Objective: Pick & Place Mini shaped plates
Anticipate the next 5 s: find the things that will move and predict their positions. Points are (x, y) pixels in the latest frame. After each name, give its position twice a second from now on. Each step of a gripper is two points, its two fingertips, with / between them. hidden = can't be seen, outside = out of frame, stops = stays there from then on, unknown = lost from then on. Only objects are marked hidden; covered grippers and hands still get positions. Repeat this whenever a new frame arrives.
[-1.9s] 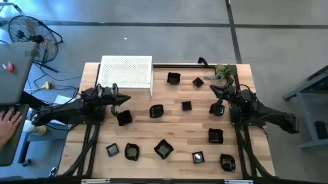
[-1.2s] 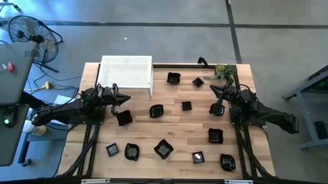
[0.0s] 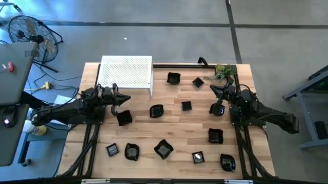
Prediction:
robot's left gripper: (131, 98)/(131, 98) (131, 98)/(131, 98) (131, 97)/(131, 97) (132, 95)/(132, 95) (139, 101)/(139, 101) (128, 116)/(128, 117) (124, 123)/(126, 127) (124, 122)/(126, 125) (125, 124)/(126, 126) (131, 127)/(131, 127) (128, 127)/(128, 128)
robot's right gripper: (210, 86)/(210, 86) (210, 86)/(210, 86) (210, 86)/(210, 86) (210, 86)/(210, 86) (210, 86)/(210, 86) (210, 85)/(210, 85) (213, 82)/(213, 82) (215, 80)/(215, 79) (216, 78)/(216, 78) stops

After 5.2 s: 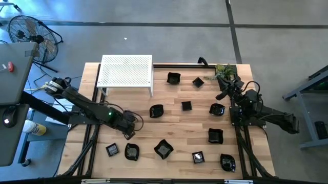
black flared square dish: (127, 119) (128, 119) (132, 120) (135, 96) (138, 65) (139, 59) stops
robot's left gripper: (127, 126)/(130, 129) (130, 127)/(131, 128) (133, 127)/(133, 127) (138, 94)/(138, 94) (141, 65)/(141, 65) (141, 64)/(141, 64) (143, 63)/(144, 65) (150, 59)/(150, 59) (152, 80)/(152, 80) (150, 89)/(150, 89) (150, 90)/(150, 90)
robot's right gripper: (217, 77)/(217, 77) (217, 77)/(217, 77) (216, 77)/(216, 77) (216, 78)/(216, 78) (216, 78)/(216, 78) (216, 78)/(216, 78) (216, 78)/(216, 78) (214, 78)/(214, 78) (198, 88)/(199, 88) (193, 102)/(195, 101) (188, 106)/(190, 105)

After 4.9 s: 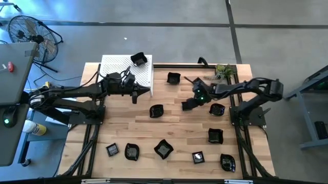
small black square dish: (187, 106) (185, 107) (184, 107) (181, 103) (177, 100) (172, 94) (169, 89) (168, 88) (165, 88) (146, 79) (139, 75)
robot's left gripper: (150, 90)/(150, 90) (150, 91)/(150, 91) (150, 92)/(150, 92) (150, 92)/(150, 92) (150, 92)/(150, 92) (152, 89)/(153, 91) (160, 84)/(162, 88) (163, 85)/(164, 88) (163, 86)/(163, 86) (141, 75)/(141, 75) (133, 74)/(133, 74)
robot's right gripper: (189, 106)/(191, 105) (188, 105)/(188, 105) (187, 106)/(189, 105) (186, 107)/(186, 107) (184, 103)/(184, 103) (175, 89)/(175, 89) (173, 86)/(173, 85) (172, 86)/(172, 86) stops

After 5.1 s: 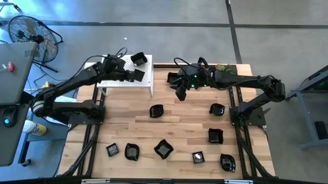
small black square dish: (139, 75) (139, 77) (139, 78) (139, 79) (139, 79) (138, 79) (138, 79) (138, 79) (134, 76) (123, 66) (119, 62)
robot's left gripper: (135, 75)/(135, 75) (134, 76)/(134, 76) (134, 78)/(136, 77) (136, 75)/(137, 75) (142, 78)/(142, 78) (139, 77)/(139, 77) (131, 77)/(133, 77) (133, 79)/(136, 80) (132, 76)/(132, 76) (116, 64)/(116, 64) (114, 60)/(114, 60)

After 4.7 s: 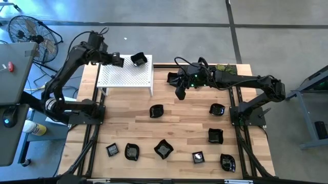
black leaf-shaped dish: (156, 111) (156, 111) (156, 111) (156, 111) (156, 111) (156, 111) (156, 111) (157, 111) (158, 113) (159, 117) (160, 119)
robot's left gripper: (115, 61)/(115, 61) (114, 61)/(114, 61) (114, 61)/(115, 61) (112, 58)/(112, 58) (128, 66)/(128, 66) (142, 100)/(142, 100) (143, 107)/(144, 107) (149, 109)/(151, 111) (151, 112)/(153, 112) (154, 114)/(154, 114) (155, 112)/(157, 113)
robot's right gripper: (170, 84)/(170, 83) (170, 84)/(170, 83) (170, 84)/(170, 83) (170, 84)/(170, 83) (180, 83)/(181, 83) (183, 90)/(183, 90) stops

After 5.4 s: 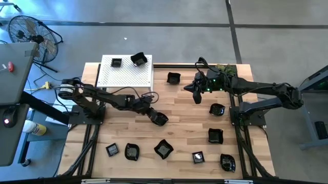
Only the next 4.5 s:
black leaf-shaped dish: (160, 119) (160, 119) (159, 121) (158, 123) (159, 124) (159, 124) (159, 119) (145, 92) (135, 78) (137, 77)
robot's left gripper: (154, 111)/(157, 113) (155, 114)/(157, 116) (155, 116)/(156, 116) (153, 119)/(153, 119) (153, 119)/(155, 120) (154, 120)/(154, 120) (155, 117)/(155, 117) (138, 89)/(138, 89) (128, 82)/(128, 82) (131, 81)/(131, 81)

